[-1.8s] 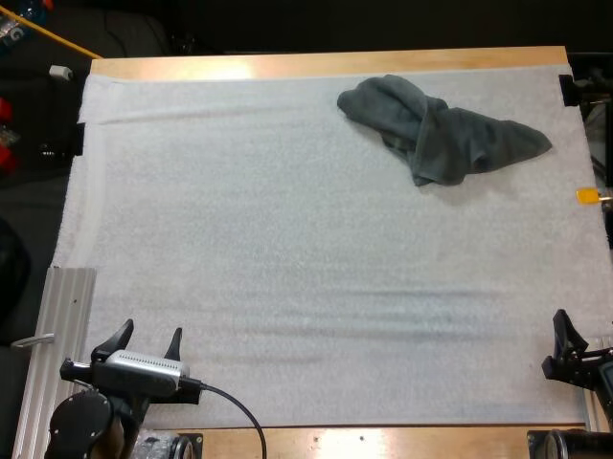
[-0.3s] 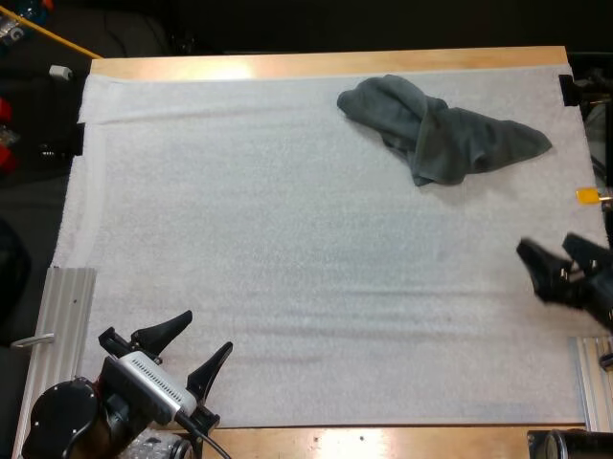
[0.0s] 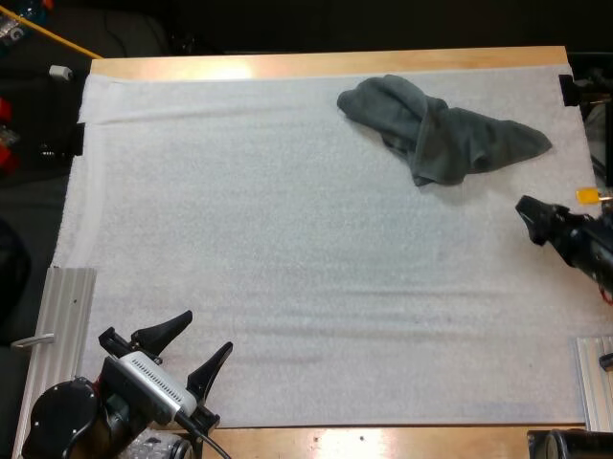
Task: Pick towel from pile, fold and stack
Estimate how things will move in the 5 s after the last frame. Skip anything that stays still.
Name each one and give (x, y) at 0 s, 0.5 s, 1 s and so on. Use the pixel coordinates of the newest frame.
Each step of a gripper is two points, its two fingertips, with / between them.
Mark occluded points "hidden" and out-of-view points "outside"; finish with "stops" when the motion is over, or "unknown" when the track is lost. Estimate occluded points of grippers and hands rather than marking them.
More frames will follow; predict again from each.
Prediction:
dark grey towel: (414, 128) (414, 128) (414, 128) (414, 128) (414, 128) (414, 128) (418, 127) (443, 174) (371, 234) (324, 275) (326, 274)
robot's right gripper: (522, 206)/(566, 208) (498, 164)/(536, 176) (479, 143)/(516, 159) (468, 144)/(502, 160) (464, 143)/(492, 156) (479, 145)/(480, 145) (467, 108)/(468, 108) (466, 114)/(467, 114) (371, 185)/(372, 184) (374, 210)/(381, 206) (389, 237)/(432, 217)

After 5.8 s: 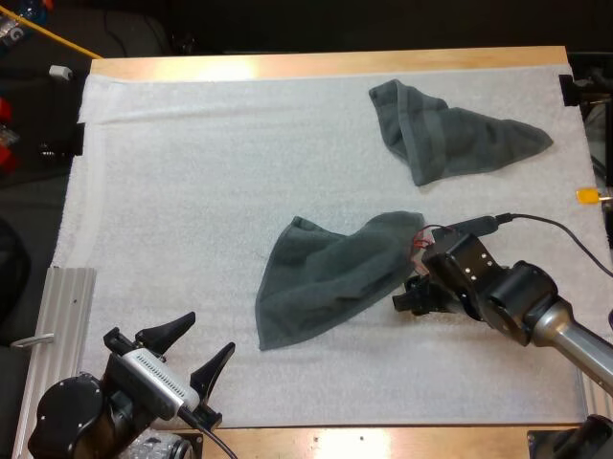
dark grey towel: (330, 273) (330, 273) (330, 273) (330, 273) (330, 273) (330, 273) (330, 273) (330, 273) (331, 274) (335, 279) (345, 292)
robot's right gripper: (416, 289)/(453, 266) (405, 287)/(428, 272) (411, 265)/(435, 256) (405, 270)/(428, 262) (411, 267)/(422, 263) (417, 268)/(417, 268) (432, 274)/(432, 274) (402, 270)/(427, 258) (409, 264)/(416, 261) (413, 280)/(415, 279) (431, 334)/(432, 333)

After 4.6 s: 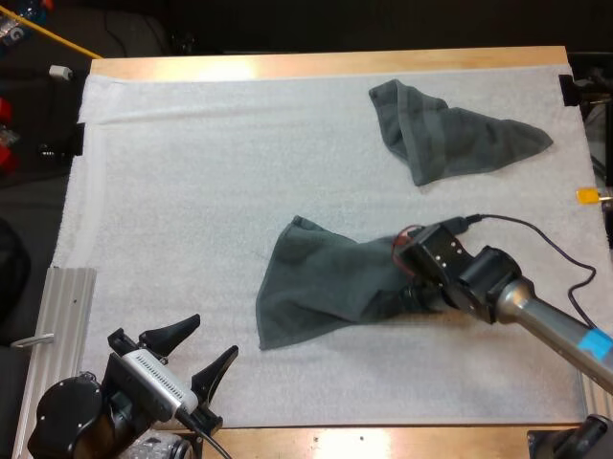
dark grey towel: (335, 280) (348, 295) (354, 298) (354, 298) (354, 298) (354, 298) (353, 304) (347, 331) (340, 359) (336, 373) (341, 333)
robot's left gripper: (198, 327)/(232, 353) (199, 327)/(233, 353) (224, 310)/(254, 321) (262, 324)/(291, 329) (271, 344)/(300, 343) (284, 351)/(310, 347) (296, 354)/(297, 354) (280, 340)/(281, 340) (252, 351)/(253, 352) (255, 318)/(255, 318) (302, 244)/(303, 244)
robot's right gripper: (419, 291)/(420, 290) (433, 337)/(434, 336) (447, 352)/(448, 351) (444, 350)/(446, 349) (444, 350)/(446, 349) (444, 350)/(446, 349) (444, 348)/(445, 347) (441, 317)/(443, 316) (433, 341)/(434, 340) (424, 309)/(426, 308) (412, 212)/(414, 211)

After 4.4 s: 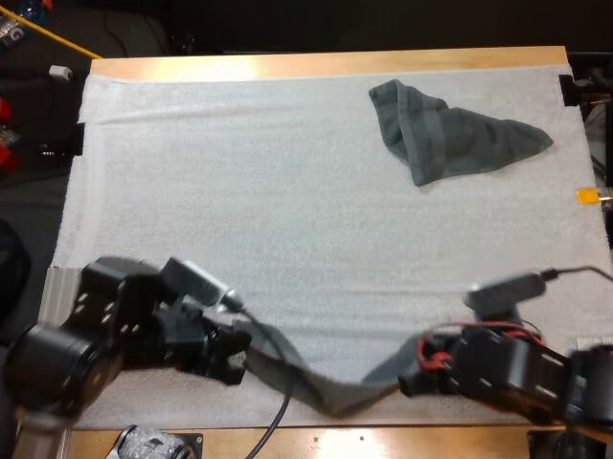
dark grey towel: (335, 381) (340, 341) (345, 301) (344, 283) stops
robot's left gripper: (247, 333)/(248, 333) (296, 252)/(296, 253) (298, 219)/(298, 219) (258, 197)/(291, 199) (245, 237)/(276, 239) (224, 258)/(258, 262) (219, 310)/(251, 315) (222, 322)/(253, 326) (228, 323)/(258, 328) (228, 323)/(258, 328) (231, 328)/(261, 332)
robot's right gripper: (423, 332)/(424, 331) (415, 216)/(416, 216) (418, 212)/(419, 212) (405, 199)/(445, 193) (428, 221)/(469, 210) (417, 276)/(457, 256) (449, 333)/(491, 317) (419, 365)/(456, 359) (415, 346)/(447, 353) (409, 344)/(431, 351) (422, 345)/(423, 346)

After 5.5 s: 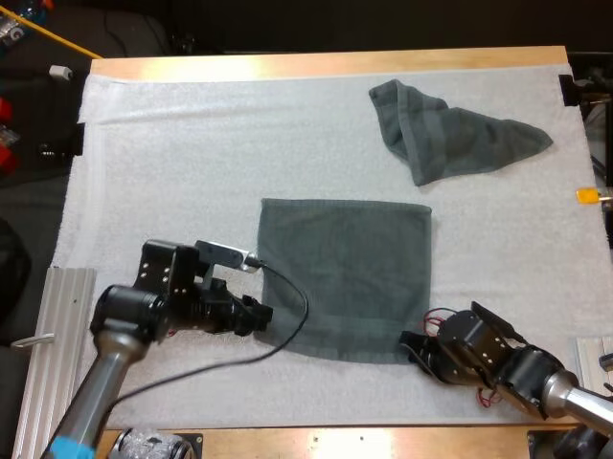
dark grey towel: (345, 279) (345, 279) (343, 284) (341, 291) (339, 299) (339, 294) (340, 280) (340, 273) stops
robot's left gripper: (247, 303)/(275, 305) (257, 318)/(285, 316) (262, 322)/(287, 319) (274, 334)/(275, 334) (265, 341)/(266, 341) (270, 344)/(271, 344) (289, 296)/(289, 295) (267, 259)/(268, 258) (263, 254)/(263, 254) (264, 248)/(275, 228) (266, 229)/(272, 214)
robot's right gripper: (418, 353)/(418, 353) (418, 353)/(418, 353) (418, 353)/(418, 353) (415, 348)/(415, 348) (425, 335)/(426, 335) (414, 337)/(415, 337) (418, 278)/(419, 278) (416, 262)/(417, 262) (423, 251)/(423, 252) (400, 229)/(428, 235) (418, 232)/(452, 228)

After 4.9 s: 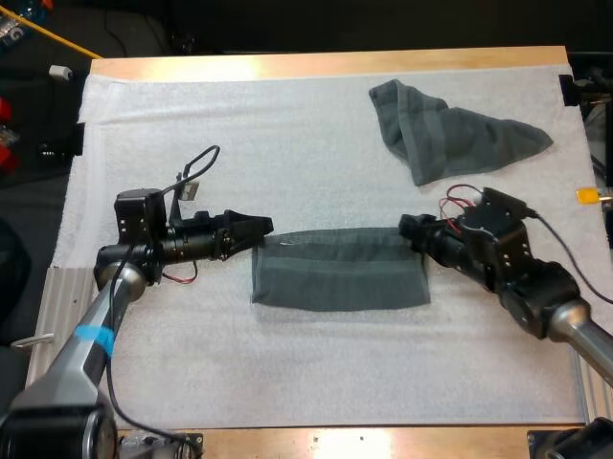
dark grey towel: (340, 270) (340, 270) (340, 270) (340, 270) (340, 270) (340, 270) (340, 270) (353, 273) (378, 278) (385, 281) (393, 284)
robot's left gripper: (268, 232)/(274, 216) (255, 231)/(263, 219) (229, 283)/(250, 276) (238, 326)/(265, 326) (241, 327)/(267, 327) (241, 327)/(267, 327) (241, 329)/(267, 330) stops
robot's right gripper: (408, 224)/(441, 222) (451, 274)/(488, 265) (464, 279)/(503, 267) (466, 260)/(505, 252) (458, 242)/(489, 242) (435, 254)/(462, 255) (393, 269)/(419, 267) (412, 275)/(413, 275) (492, 286)/(492, 286) (465, 276)/(466, 276) (403, 278)/(404, 278)

